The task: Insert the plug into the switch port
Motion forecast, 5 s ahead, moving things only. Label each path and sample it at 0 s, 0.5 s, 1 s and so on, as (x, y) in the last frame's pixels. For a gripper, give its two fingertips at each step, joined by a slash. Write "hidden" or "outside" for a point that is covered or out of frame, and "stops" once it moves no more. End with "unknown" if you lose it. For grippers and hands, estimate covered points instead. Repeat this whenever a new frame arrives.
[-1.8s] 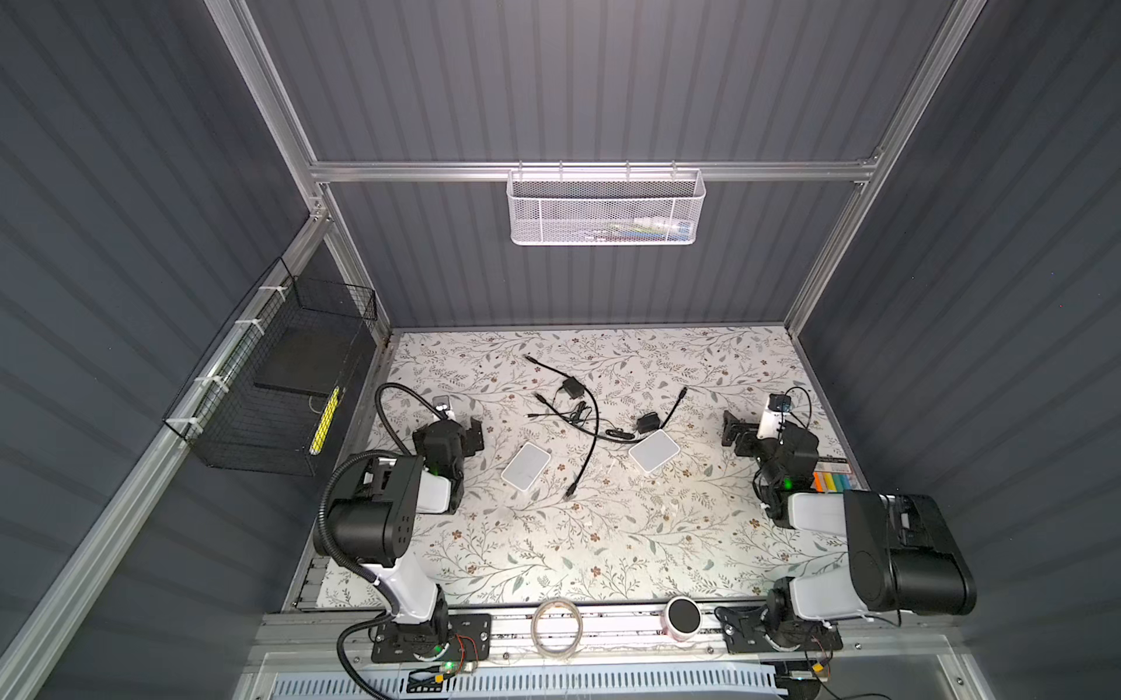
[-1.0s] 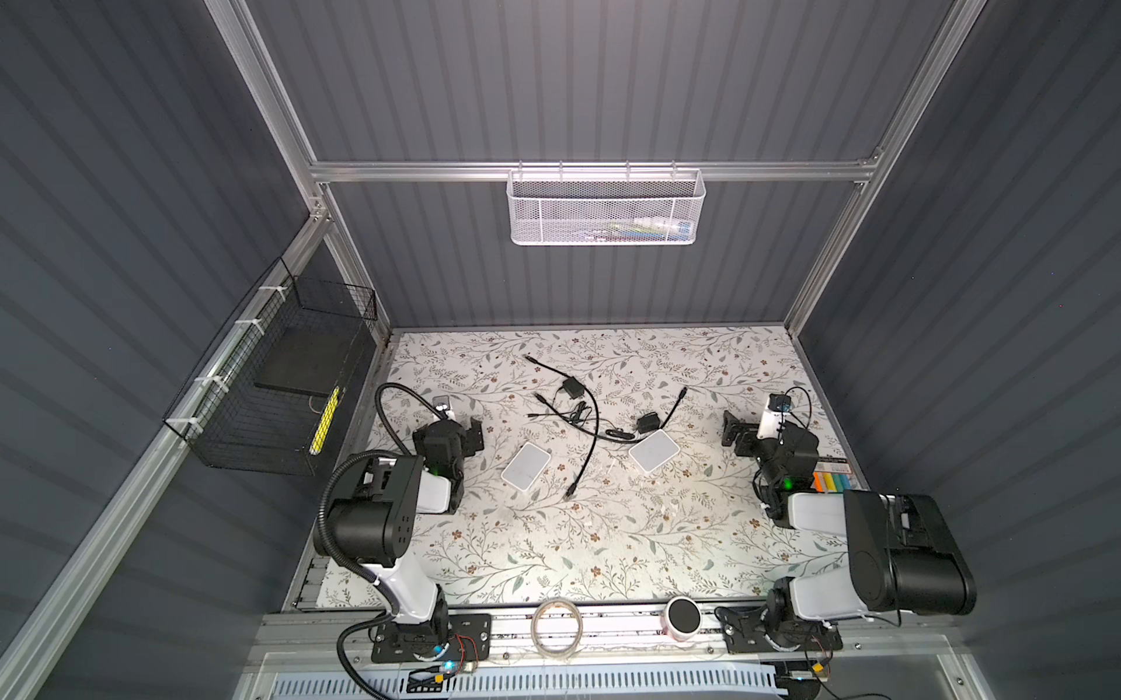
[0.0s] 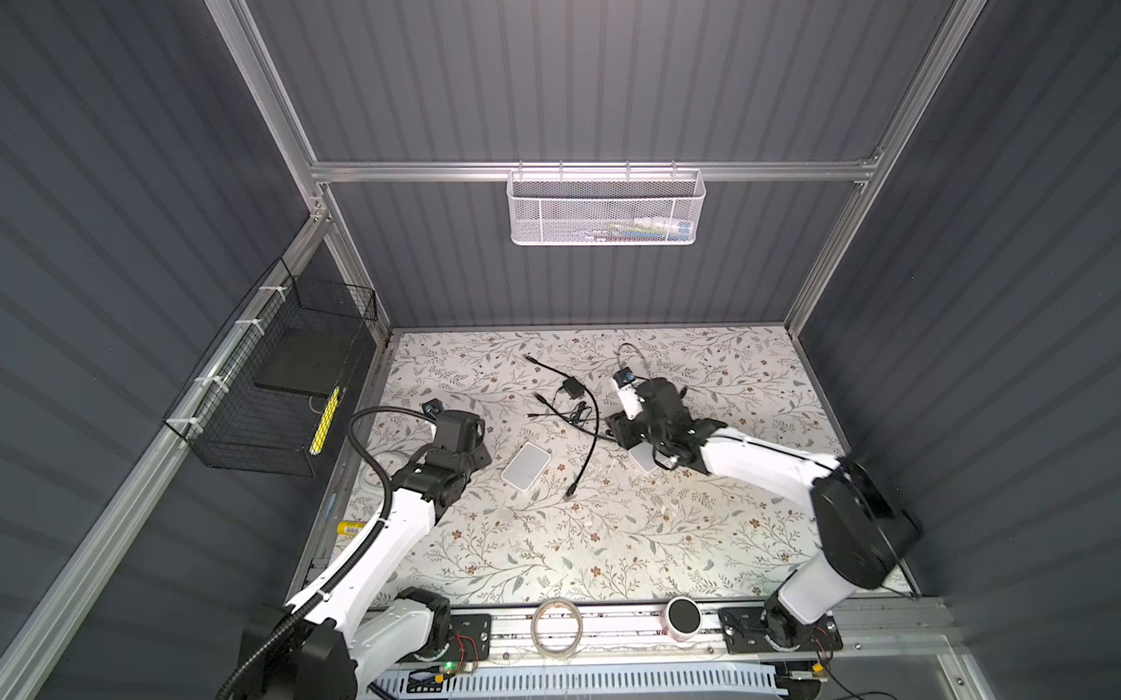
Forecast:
robot's left gripper: (458, 451)/(476, 443) (477, 504)/(485, 499) (486, 494)/(494, 489) (493, 472)/(501, 468) (502, 443)/(511, 439) (478, 414)/(490, 409) (471, 414)/(495, 408) (476, 422)/(501, 417) (479, 422)/(502, 417) (487, 422)/(509, 417) (488, 422)/(510, 417)
robot's right gripper: (605, 421)/(625, 410) (544, 439)/(556, 430) (546, 454)/(559, 444) (548, 456)/(561, 448) (548, 471)/(563, 462) (568, 444)/(585, 435) (599, 420)/(615, 406) (600, 425)/(610, 413) (617, 414)/(618, 413) (643, 433)/(644, 432) (670, 426)/(670, 425)

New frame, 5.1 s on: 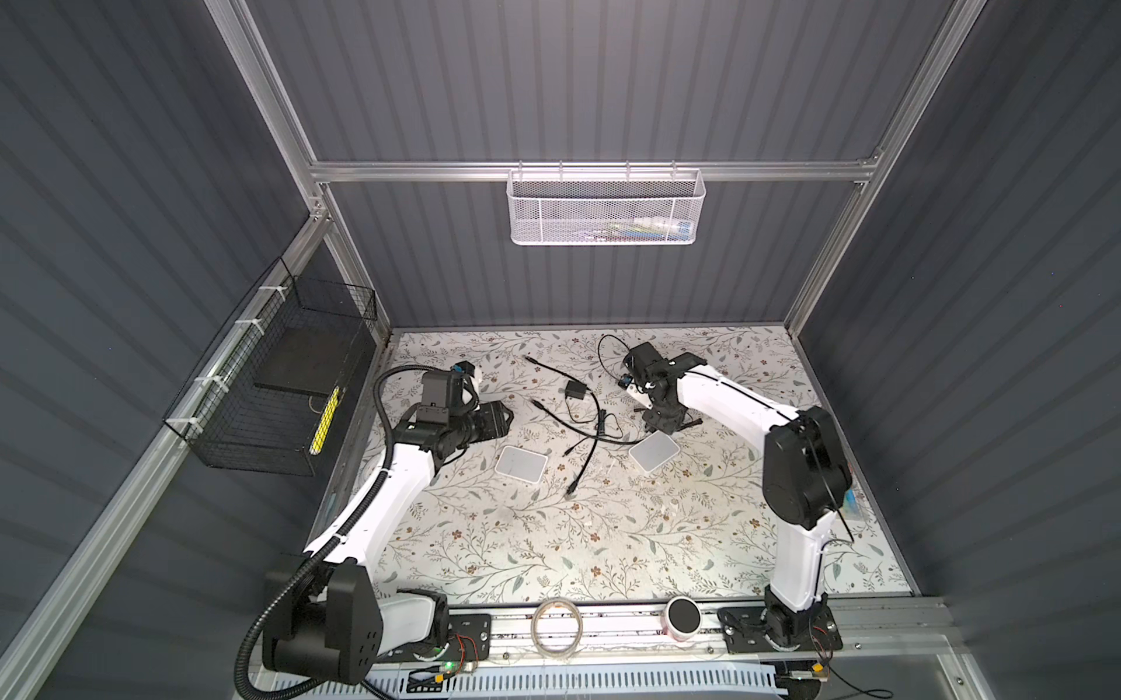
robot's left gripper: (490, 420)/(511, 415) (541, 422)/(557, 418) (554, 427)/(565, 423) (563, 431)/(571, 429) (566, 430)/(568, 430) (568, 432)/(569, 432) (575, 438)/(575, 438) (575, 441)/(576, 441) (575, 444)/(576, 444) (574, 445)/(575, 445) (518, 412)/(531, 408)
robot's right gripper: (671, 416)/(671, 415) (626, 448)/(627, 447) (605, 441)/(605, 441) (596, 446)/(597, 445) (594, 446)/(595, 445) (596, 455)/(602, 449) (592, 451)/(598, 444) (581, 453)/(585, 446) (578, 452)/(581, 448) (578, 452)/(579, 450) (582, 462)/(583, 461)

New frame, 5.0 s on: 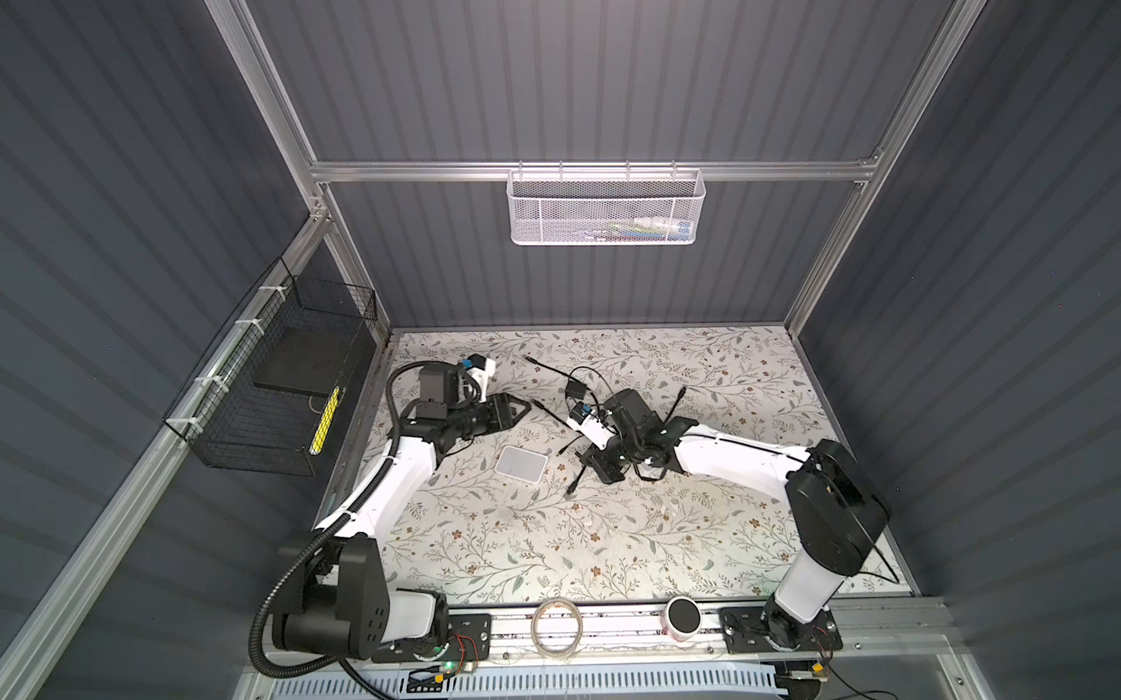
robot's left gripper: (518, 412)/(531, 408) (480, 453)/(492, 443) (487, 453)/(497, 445) (497, 456)/(505, 449) (499, 457)/(507, 451) (505, 455)/(512, 450) (507, 453)/(513, 449) (510, 452)/(516, 448) stops
robot's right gripper: (582, 462)/(583, 461) (567, 468)/(568, 467) (562, 477)/(563, 476) (558, 478)/(559, 477) (556, 479)/(557, 477) (558, 479)/(559, 477) (559, 478)/(560, 477) stops

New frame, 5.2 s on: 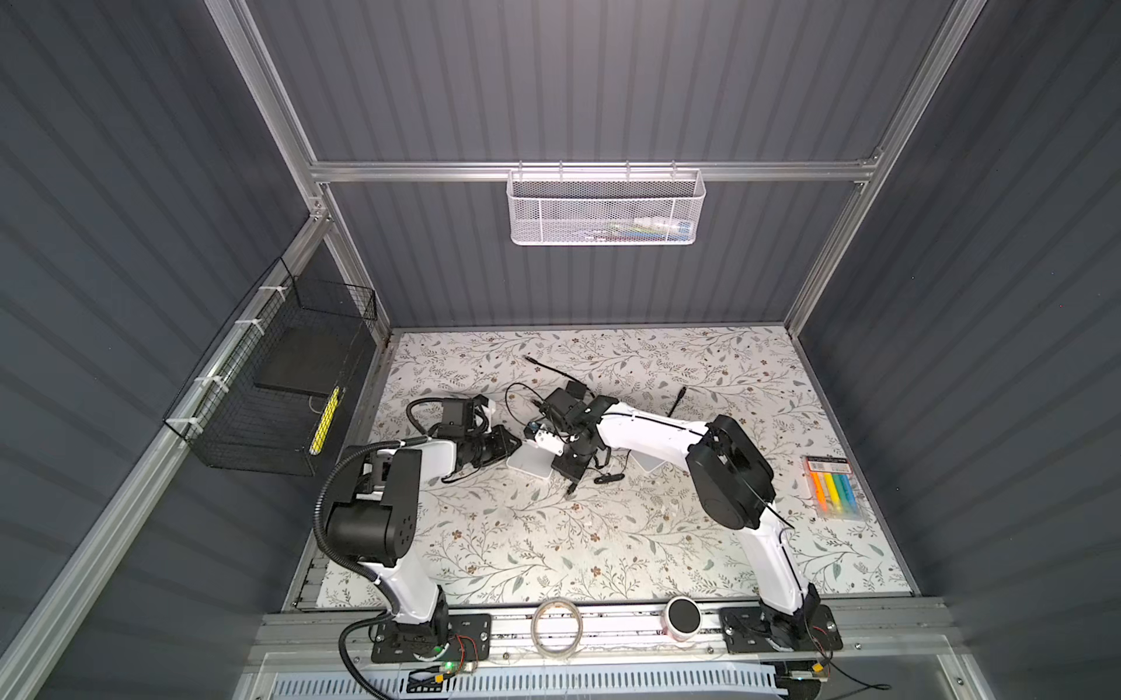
robot's right gripper: (563, 472)/(564, 471) (562, 472)/(562, 471) (562, 470)/(563, 469) (563, 468)/(564, 467) (562, 467)/(563, 466) (562, 466)/(563, 465) (561, 467)/(562, 467) (561, 466)/(562, 465) (558, 457)/(559, 456) (558, 460)/(564, 452) (604, 420)/(628, 411)

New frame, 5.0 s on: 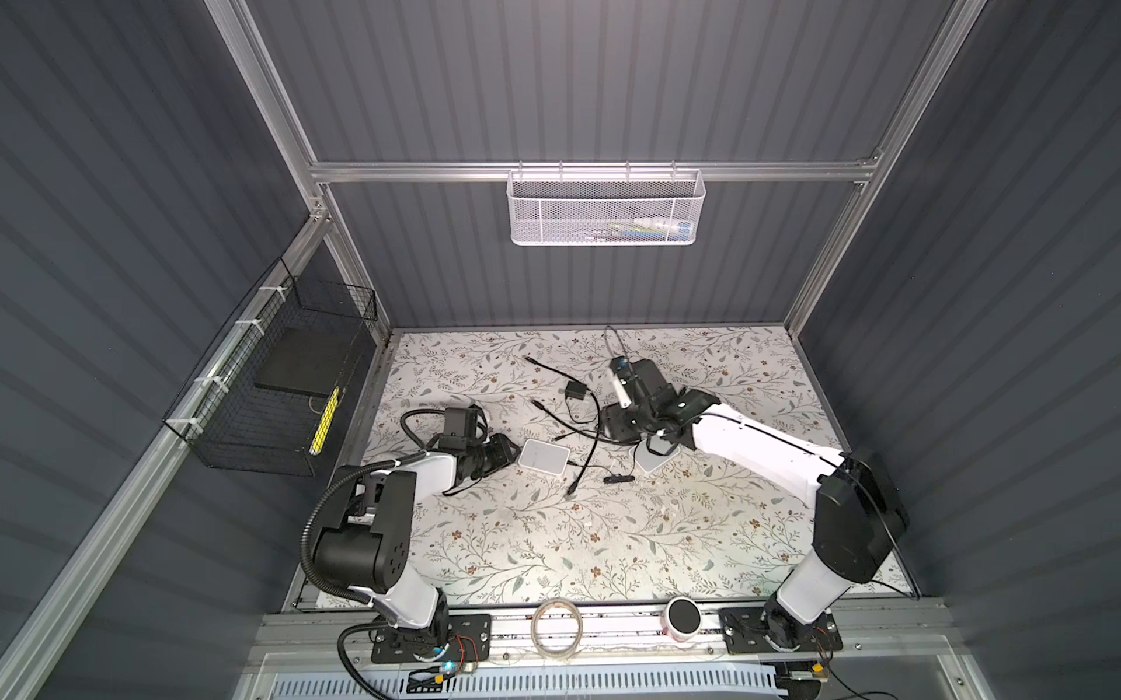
black power adapter with cord: hidden (625, 432) (620, 427) (603, 411) (551, 379) (508, 405) (489, 437) (491, 462) stops
robot's left gripper: (505, 457)/(518, 450) (474, 434)/(489, 425) (467, 435)/(481, 426) (469, 441)/(483, 432) (472, 447)/(485, 438) (472, 452)/(485, 443) (471, 455)/(484, 445) (471, 457)/(484, 447) (480, 454)/(493, 445) stops
robot's right gripper: (604, 420)/(628, 411) (630, 430)/(656, 431) (631, 439)/(641, 440) (617, 415)/(618, 415) (560, 384)/(561, 383) (522, 409)/(523, 409) (498, 440)/(503, 438) (510, 437)/(530, 430) (569, 441)/(589, 437) (555, 453)/(574, 451) (531, 459)/(549, 458)

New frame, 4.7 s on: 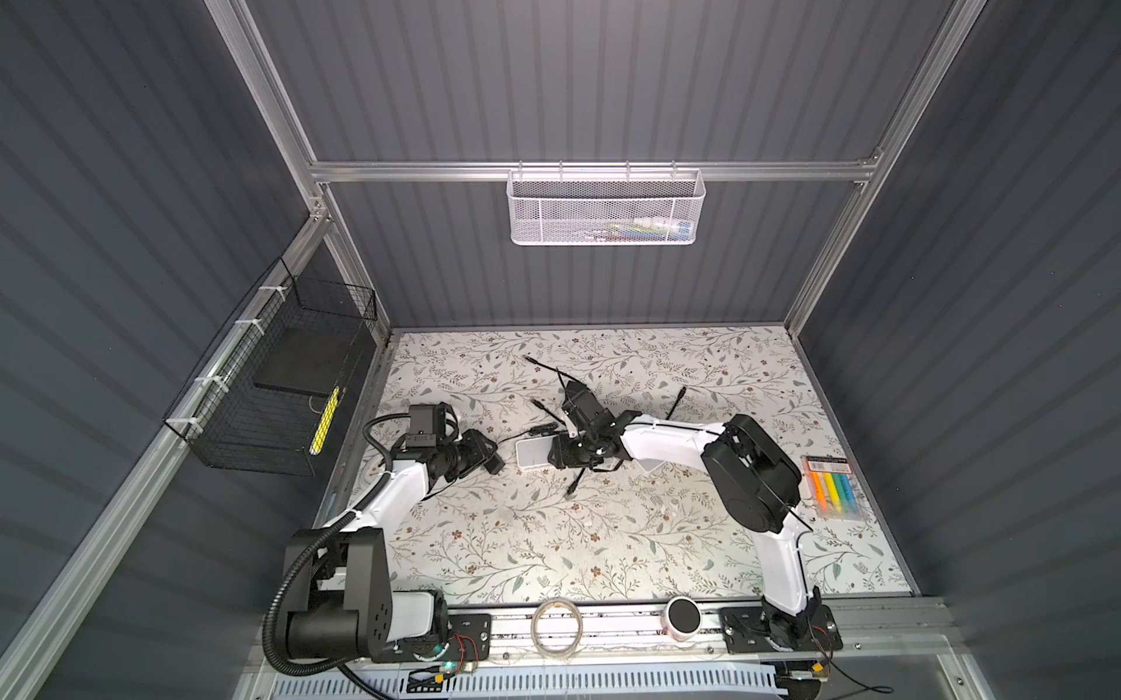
white network switch: (540, 452) (517, 454) (506, 455) stops
black power adapter with cord: (492, 462) (482, 458) (476, 457) stops
black ethernet cable: (594, 413) (594, 413) (594, 413) (594, 413) (594, 413) (597, 414) (611, 427) (614, 435) stops
robot's left gripper: (483, 456)/(496, 447) (481, 455)/(494, 446) (480, 456)/(493, 447) (480, 455)/(493, 446) (477, 452)/(490, 443) (478, 452)/(491, 443) (479, 456)/(492, 447) (479, 456)/(492, 447) (481, 455)/(493, 447) (471, 451)/(483, 442) (461, 451)/(473, 441)
robot's right gripper: (549, 460)/(567, 459) (514, 460)/(532, 458) (545, 456)/(565, 451) (596, 484)/(606, 463) (586, 491)/(587, 466) (573, 489)/(571, 466) (564, 489)/(563, 484) (558, 464)/(558, 462) (580, 424)/(581, 423) (582, 444)/(585, 428) (540, 483)/(541, 466)

